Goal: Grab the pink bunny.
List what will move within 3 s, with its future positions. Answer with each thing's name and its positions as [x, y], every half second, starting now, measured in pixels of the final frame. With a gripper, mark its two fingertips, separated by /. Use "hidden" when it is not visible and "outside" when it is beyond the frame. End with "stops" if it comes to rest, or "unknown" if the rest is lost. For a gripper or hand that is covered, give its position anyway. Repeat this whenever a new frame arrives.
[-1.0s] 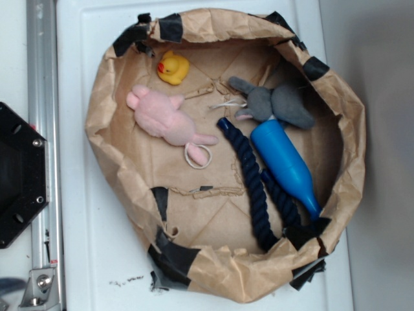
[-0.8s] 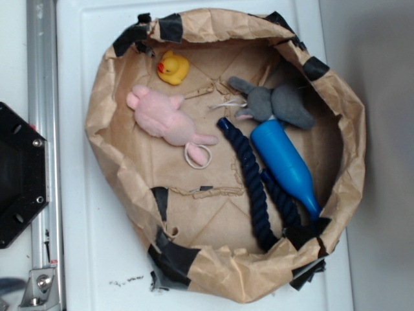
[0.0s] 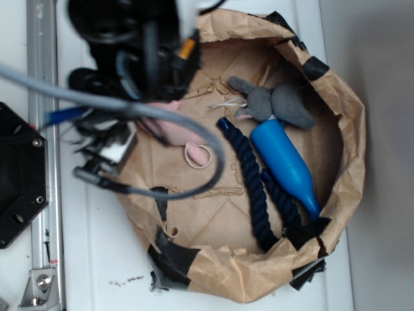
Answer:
pink plush bunny: [167, 121] [167, 121] [167, 121] [166, 122] [191, 105] [200, 106] [192, 117]
black robot gripper: [133, 87]/[181, 91] [147, 85]/[195, 92] [158, 84]/[206, 92] [158, 119]/[192, 113] [187, 112]/[216, 104] [201, 113]/[228, 104] [196, 123]/[224, 113]

